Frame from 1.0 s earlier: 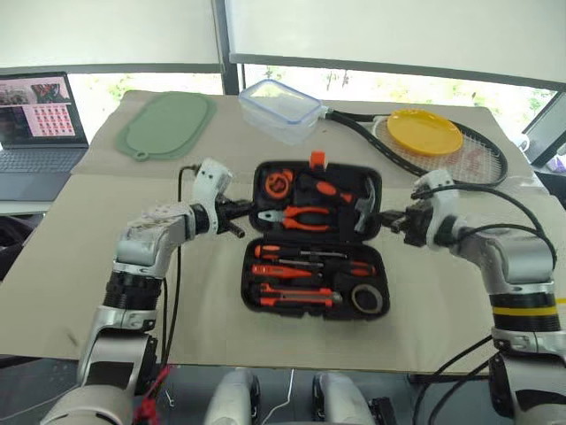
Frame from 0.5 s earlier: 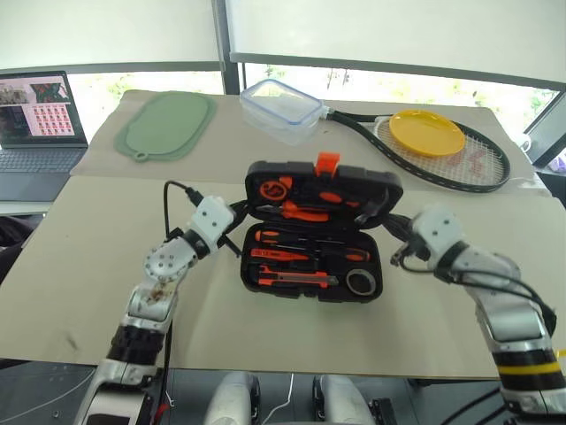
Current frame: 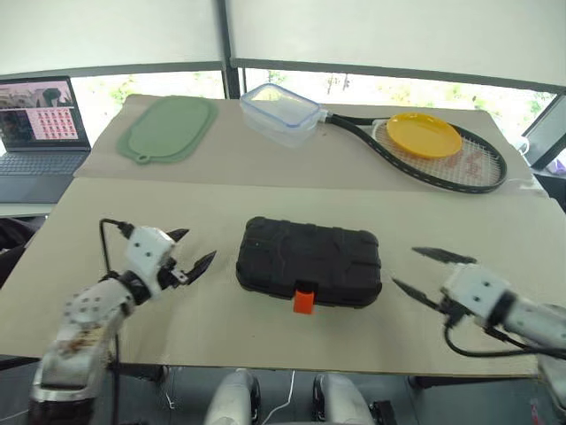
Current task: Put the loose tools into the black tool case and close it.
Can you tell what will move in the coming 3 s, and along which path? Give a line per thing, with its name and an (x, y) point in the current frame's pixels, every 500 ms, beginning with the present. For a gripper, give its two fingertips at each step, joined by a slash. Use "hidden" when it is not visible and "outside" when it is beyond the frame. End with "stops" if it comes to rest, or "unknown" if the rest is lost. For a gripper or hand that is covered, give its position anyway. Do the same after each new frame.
black tool case with orange latch: (309, 263) (309, 264) (314, 262) (318, 261) stops
left gripper: (189, 230)/(217, 251) (239, 222)/(246, 230) (270, 231)/(269, 235) (298, 249)/(296, 253) (311, 250)/(310, 254) (309, 246)/(308, 250) (311, 243)/(310, 247)
right gripper: (411, 249)/(392, 278) (371, 291)/(365, 302) (358, 302)/(358, 306) (368, 296)/(368, 300) (345, 300)/(345, 304) (341, 292)/(341, 295) (334, 276)/(334, 280)

